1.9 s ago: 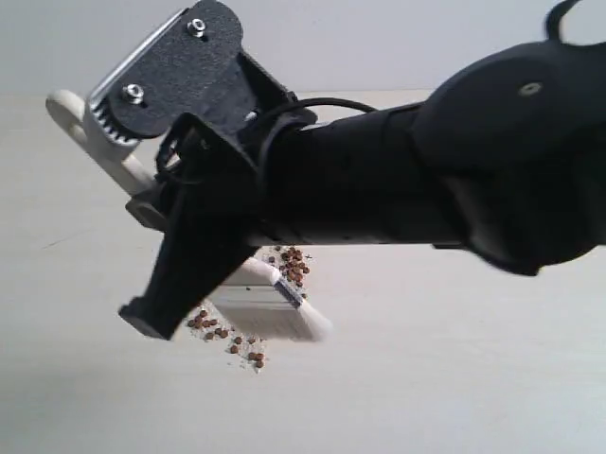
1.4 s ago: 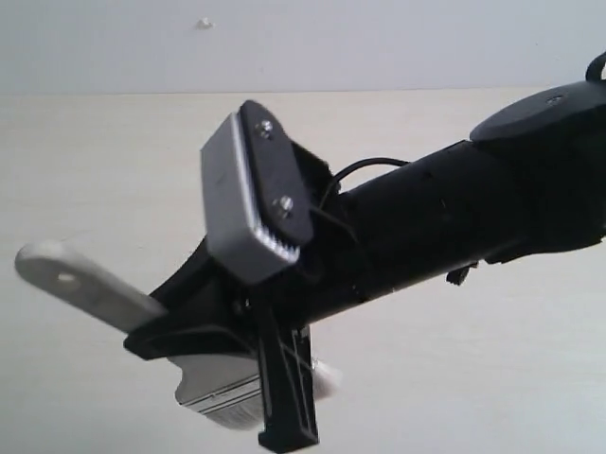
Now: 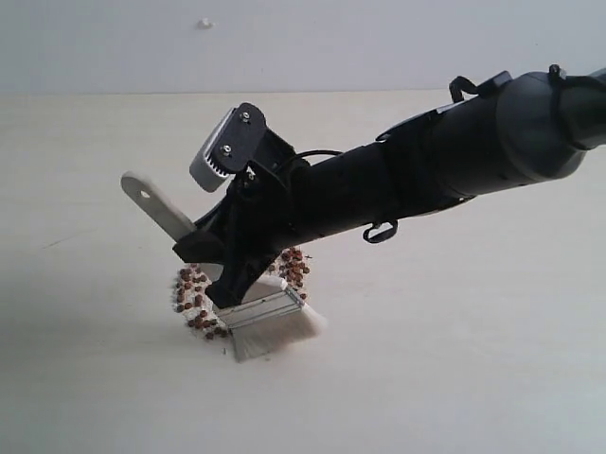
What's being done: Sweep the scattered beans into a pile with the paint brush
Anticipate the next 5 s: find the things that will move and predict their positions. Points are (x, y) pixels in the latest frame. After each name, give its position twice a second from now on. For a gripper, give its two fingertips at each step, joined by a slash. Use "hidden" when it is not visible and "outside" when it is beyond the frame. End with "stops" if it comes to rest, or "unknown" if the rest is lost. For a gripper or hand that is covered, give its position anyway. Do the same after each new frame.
white paint brush: (237, 282) (209, 216) (185, 221) (161, 243) (144, 257) (153, 241) (164, 224) (200, 230) (232, 218) (229, 197) (236, 191)
brown beans and white grains: (242, 291) (242, 290) (244, 289) (246, 289) (249, 289) (251, 289) (252, 289) (255, 289) (259, 289) stops
robot's right gripper: (181, 252)/(187, 243) (138, 158)/(147, 148) (160, 122)/(176, 116) (140, 163)/(156, 164) (141, 197)/(155, 197) (184, 183)/(197, 185) (160, 156)/(173, 157) (204, 176)/(217, 177) (240, 176)/(252, 176) (212, 138)/(225, 141) (209, 141)/(220, 144)

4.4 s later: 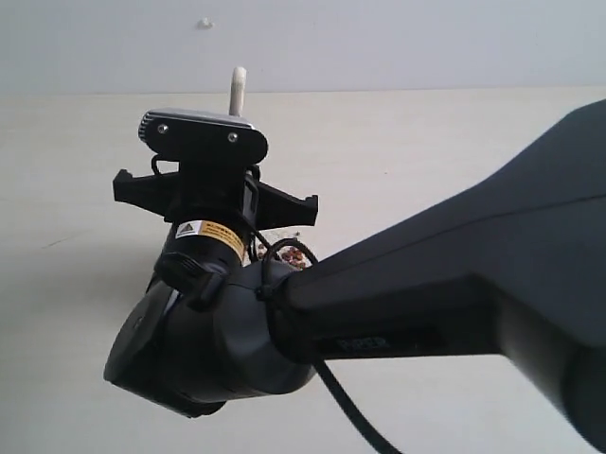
white paint brush: (227, 199) (234, 192) (241, 186) (215, 204) (157, 249) (163, 281) (195, 276) (214, 254) (224, 244) (219, 265) (220, 291)
robot's right gripper: (227, 147)/(240, 149) (211, 139)/(222, 142) (244, 147)/(255, 148) (232, 142)/(243, 142) (135, 181)/(148, 177) (152, 223)/(165, 220) (190, 220)/(203, 217) (216, 202)/(229, 200) (193, 173)/(207, 170) (158, 235)/(171, 227) (187, 236)/(198, 230)

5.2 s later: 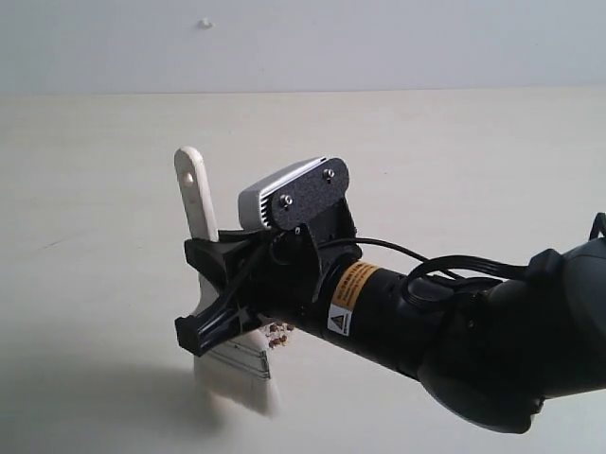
white paint brush: (223, 301) (270, 287) (265, 273) (244, 250) (221, 261) (236, 255) (246, 228) (245, 204) (281, 194) (327, 256) (312, 292)
brown beans and white grains: (269, 289) (272, 289) (276, 288) (280, 286) stops
robot's right gripper: (190, 251)/(201, 245) (250, 229)/(261, 223) (228, 229)/(239, 222) (209, 197)/(220, 190) (192, 218)/(202, 214) (229, 199)/(240, 197) (236, 181)/(246, 178) (128, 228)/(136, 213) (245, 178)/(247, 164) (299, 236)/(300, 227) (276, 246)/(277, 236)

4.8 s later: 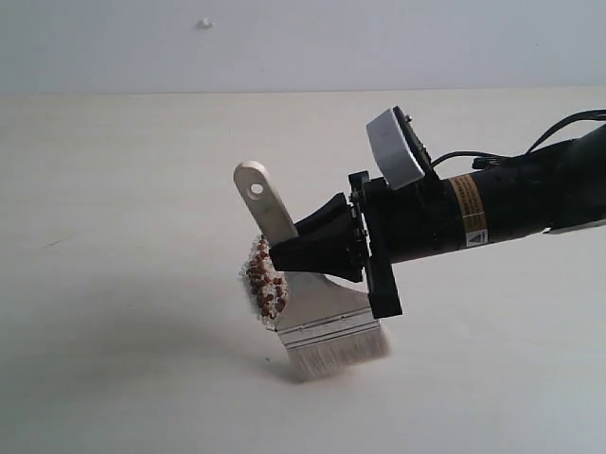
white paint brush: (310, 291) (315, 292) (315, 288) (299, 252) (318, 172) (329, 125) hidden (318, 191) (299, 197) (316, 216) (309, 234)
robot's right gripper: (272, 256)/(273, 247) (281, 234)/(281, 223) (279, 273)/(279, 262) (259, 239)/(259, 229) (254, 172)/(254, 164) (305, 62)/(315, 58) (333, 121)/(344, 117) (298, 160)/(309, 156) (283, 158)/(294, 154) (289, 158)/(300, 153) (285, 193)/(297, 188)

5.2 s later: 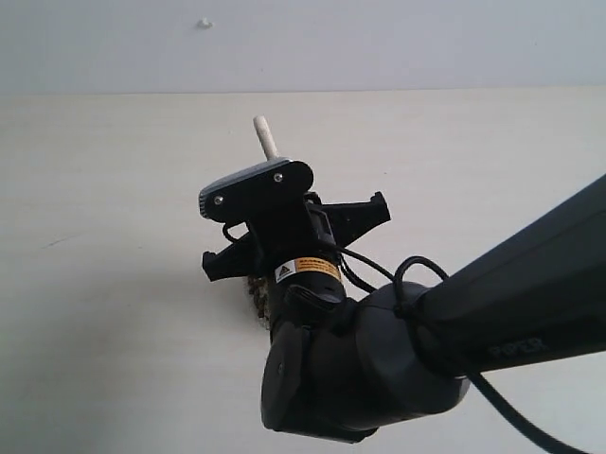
white paint brush: (305, 241) (284, 170) (264, 120) (253, 150) (251, 169) (250, 203) (251, 214) (256, 187) (283, 157) (321, 110) (393, 90)
robot's right gripper: (282, 190)/(293, 186) (279, 117)/(292, 112) (219, 78)/(227, 70) (227, 135)/(230, 126) (224, 161)/(225, 151) (223, 196)/(223, 186) (223, 209)/(223, 198) (221, 167)/(221, 157) (246, 137)/(250, 129) (299, 47)/(307, 45) (320, 25)/(328, 28)

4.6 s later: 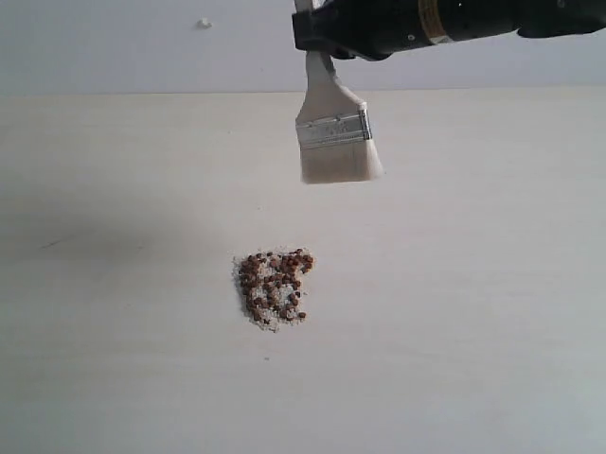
white paint brush: (329, 99) (409, 87) (489, 76) (539, 86) (469, 185) (400, 284) (395, 292) (391, 301) (388, 306) stops
robot's right gripper: (296, 35)/(305, 34) (344, 17)/(352, 21) outside (560, 73)/(572, 70) (401, 169)/(410, 173) (383, 224)/(390, 229) (360, 229)/(382, 244) (387, 187)/(423, 197) (462, 105)/(462, 105) (563, 111)/(563, 111) outside

